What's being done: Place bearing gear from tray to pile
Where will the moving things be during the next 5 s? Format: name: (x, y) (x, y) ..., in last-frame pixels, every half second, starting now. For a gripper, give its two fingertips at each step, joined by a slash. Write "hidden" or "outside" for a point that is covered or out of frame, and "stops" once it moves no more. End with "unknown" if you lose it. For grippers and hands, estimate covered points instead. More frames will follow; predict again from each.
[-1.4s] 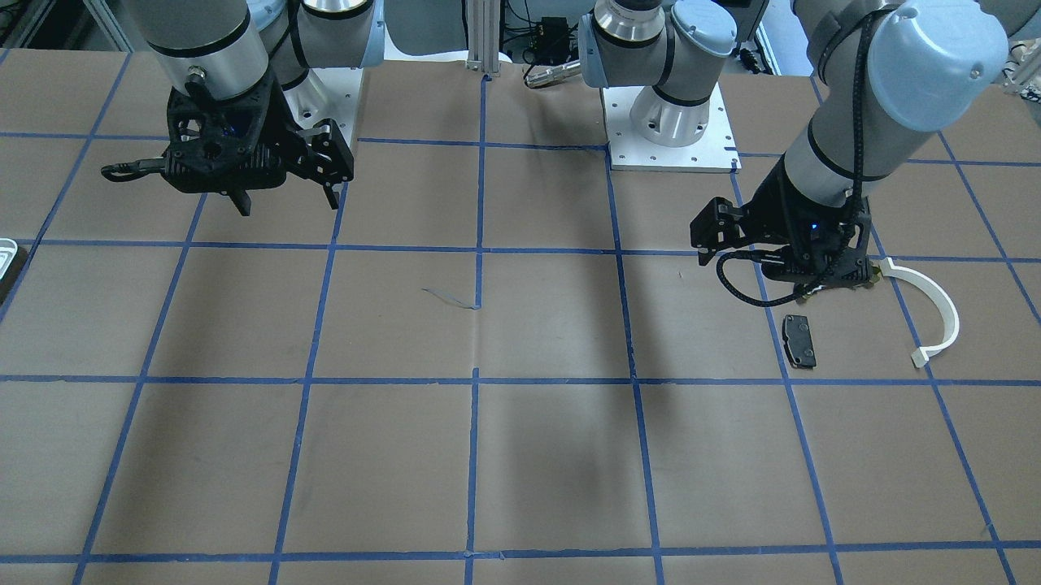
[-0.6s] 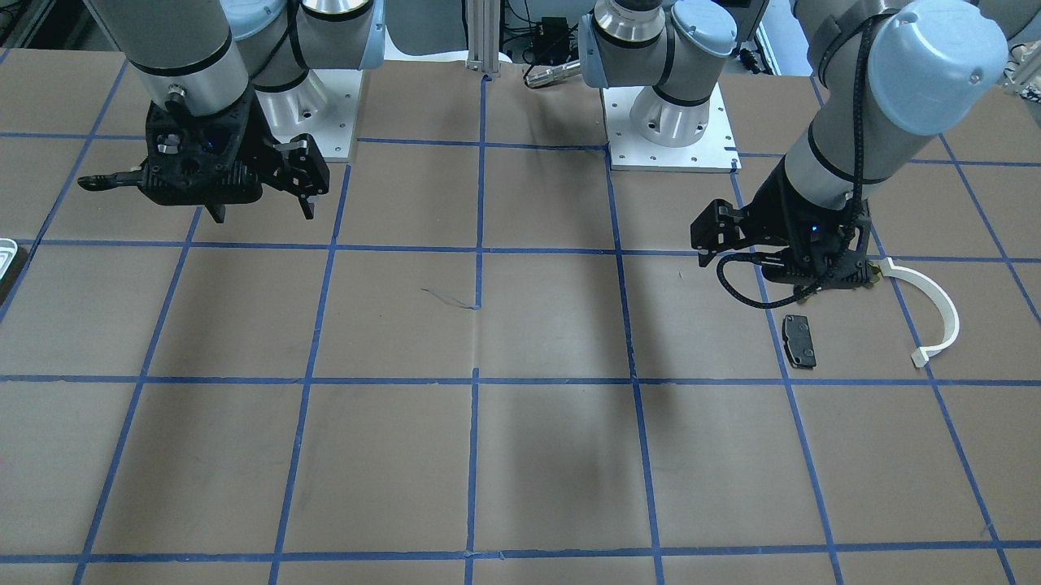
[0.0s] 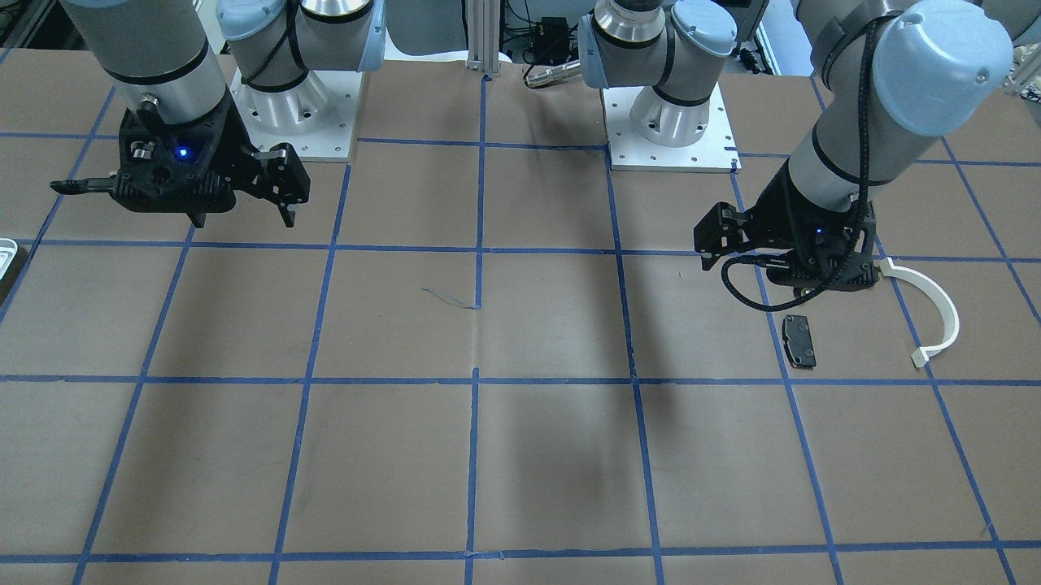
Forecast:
robot's left gripper: (778, 271)/(706, 265) (775, 265)/(703, 258) (779, 237)/(705, 230) (777, 234)/(703, 227) (779, 243)/(706, 237) (776, 255)/(704, 249) (780, 265)/(708, 259) (783, 269)/(711, 264) (784, 274)/(712, 269) stops
robot's right gripper: (288, 220)/(206, 220) (245, 233)/(163, 231) (52, 276)/outside outside outside outside outside outside outside outside outside

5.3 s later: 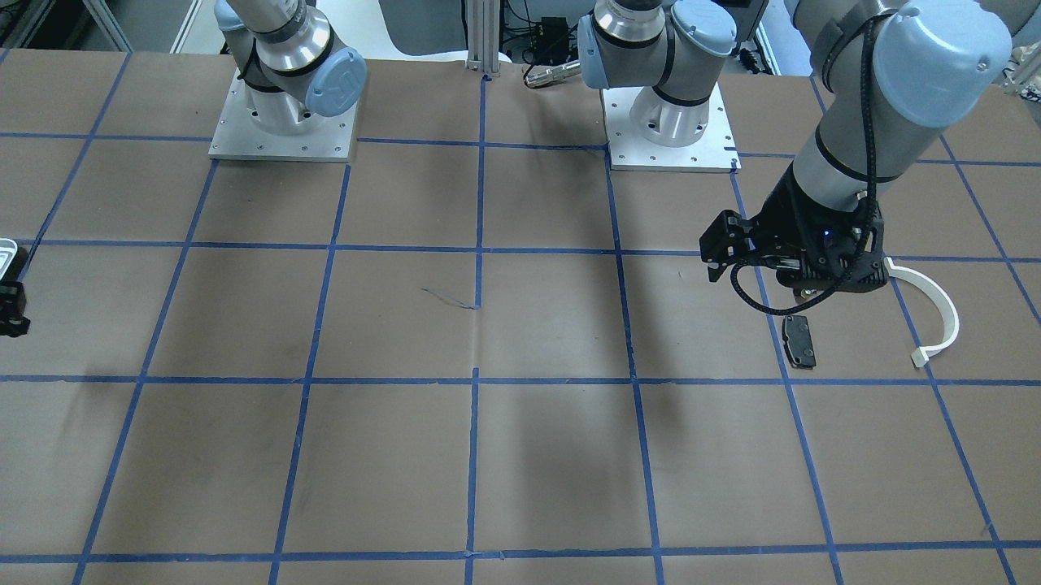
robot's left gripper: (785, 282)/(713, 277) (782, 282)/(709, 276) (782, 279)/(709, 273) (780, 282)/(708, 277) (762, 283)/(693, 279) (672, 280)/(608, 275) (605, 289)/(547, 284) (571, 292)/(516, 288) (558, 297)/(509, 292) (552, 302)/(511, 298) (543, 304)/(518, 301)
robot's right gripper: (21, 326)/(4, 327) (238, 352)/(221, 354) (443, 307)/(428, 308) (530, 292)/(512, 294) (479, 322)/(419, 326) (237, 325)/(165, 327) (54, 290)/outside outside outside outside outside

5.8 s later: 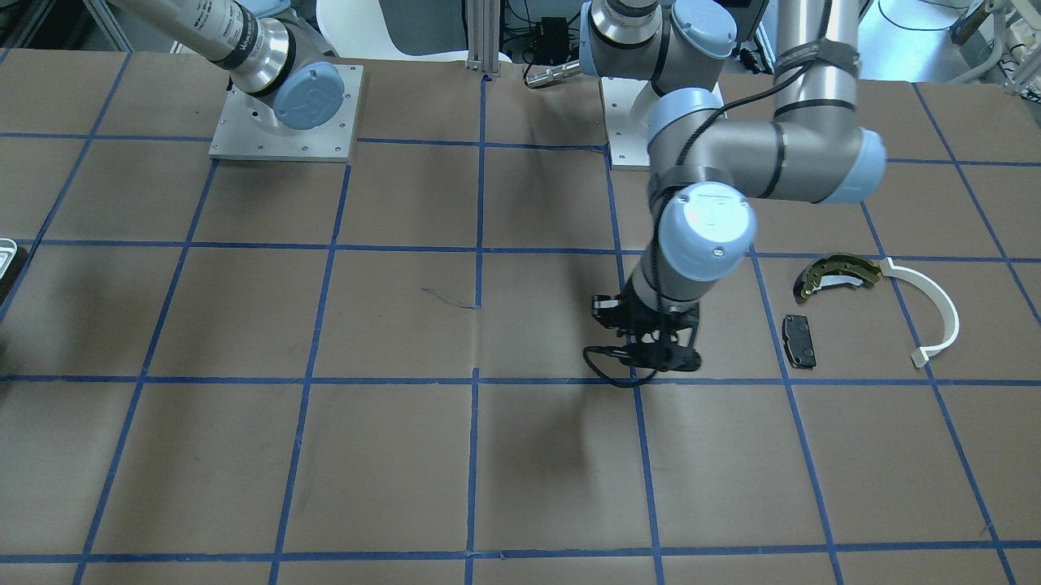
robot's left gripper: (633, 331)/(617, 330) (785, 336)/(768, 335) (855, 330)/(840, 328) (850, 341)/(836, 339) (853, 341)/(840, 339) (851, 340)/(838, 338) (867, 340)/(830, 336) (874, 363)/(815, 357) (770, 381)/(708, 375) (634, 360)/(572, 352) (582, 335)/(524, 326)
robot's right gripper: outside outside outside (182, 372)/(164, 371) (427, 329)/(411, 326) (520, 303)/(506, 301) (500, 330)/(459, 325) (350, 315)/(276, 314) (244, 253)/(157, 251) (286, 197)/(196, 200) (285, 194)/(195, 195)

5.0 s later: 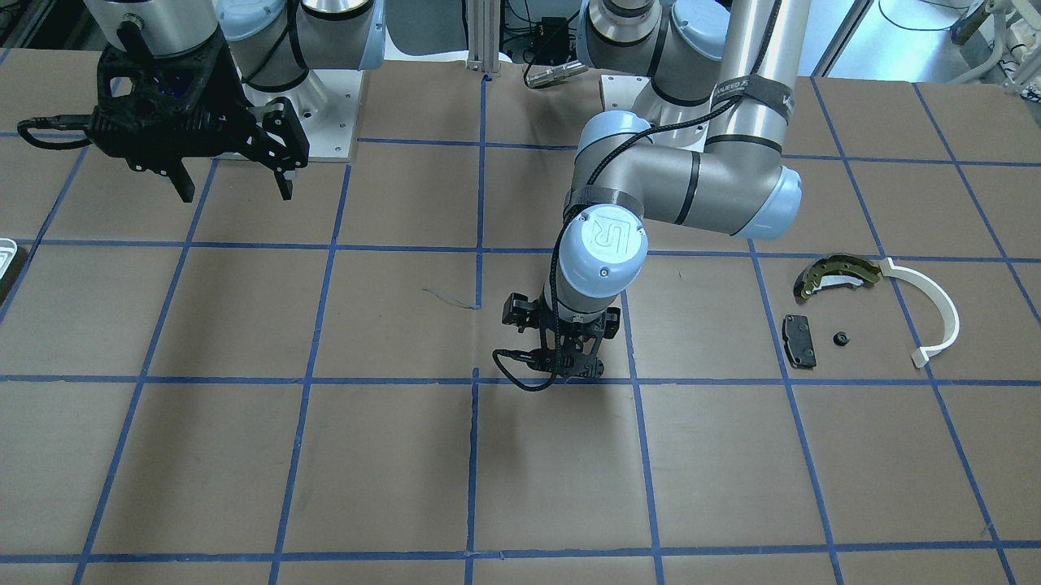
robot's left gripper: (582, 334)/(524, 326) (572, 321)/(517, 313) (556, 316)/(505, 307) (548, 313)/(506, 307) (536, 315)/(521, 312) (619, 334)/(604, 332) (793, 338)/(777, 337) (886, 337)/(871, 335) (882, 346)/(868, 344) (877, 346)/(863, 344) (867, 341)/(854, 340)
robot's right gripper: (285, 194)/(195, 195) (286, 212)/(199, 214) (261, 204)/(174, 202) stops

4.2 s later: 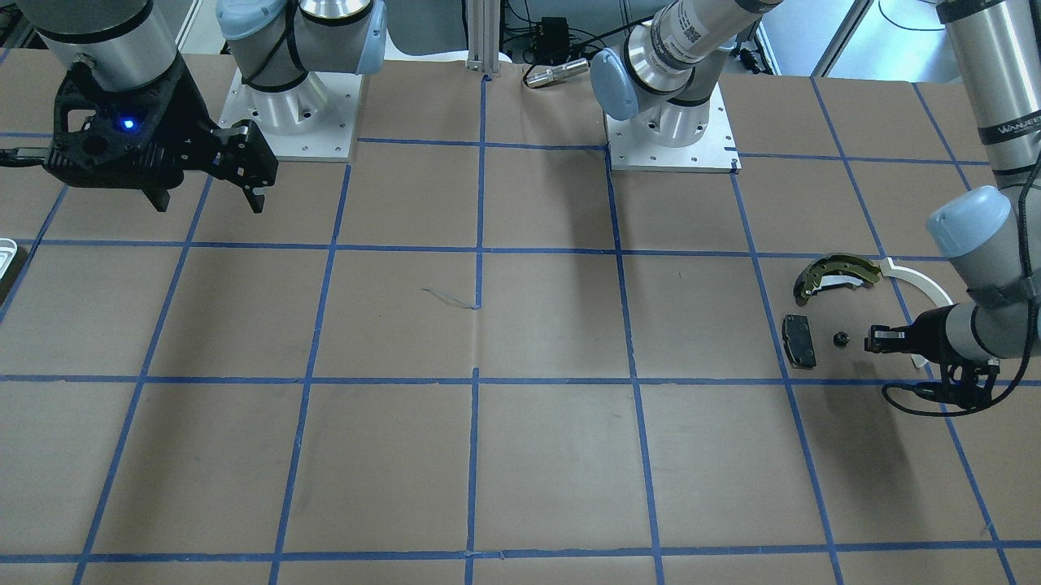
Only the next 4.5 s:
robot's left gripper: (879, 346)/(866, 344) (875, 345)/(861, 343) (866, 341)/(853, 339) (867, 340)/(853, 339) (891, 337)/(852, 333) (922, 346)/(868, 343) (915, 347)/(853, 347) (849, 319)/(775, 312) (766, 269)/(688, 254) (746, 229)/(671, 215)

